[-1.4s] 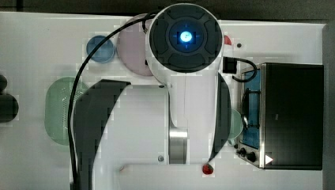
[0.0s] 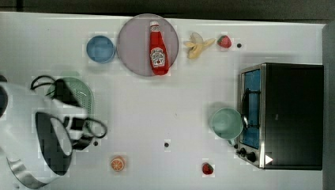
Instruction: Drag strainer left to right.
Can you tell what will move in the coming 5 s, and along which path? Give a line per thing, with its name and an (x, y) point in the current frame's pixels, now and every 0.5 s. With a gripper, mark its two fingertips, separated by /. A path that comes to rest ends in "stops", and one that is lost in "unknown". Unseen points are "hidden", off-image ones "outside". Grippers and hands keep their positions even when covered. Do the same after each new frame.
green oval strainer: (70, 111) (71, 111) (72, 111) (76, 112) (79, 112) (93, 106) (113, 106) (133, 108) (151, 110) (168, 113) (181, 114)
gripper: (85, 137)/(69, 113) (64, 142)/(56, 118) (88, 128)/(87, 106) (97, 125)/(96, 105) (97, 126)/(96, 105) (111, 116)/(112, 95) (130, 118)/(133, 97) (146, 120)/(148, 100) (170, 118)/(172, 98) (191, 125)/(193, 105) (189, 126)/(187, 105)

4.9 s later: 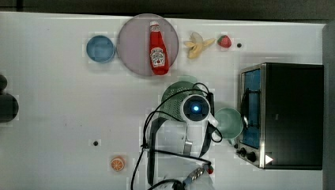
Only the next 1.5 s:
gripper: (192, 125)/(192, 104) (183, 125)/(173, 103) (189, 130)/(167, 101) (216, 148)/(192, 115)

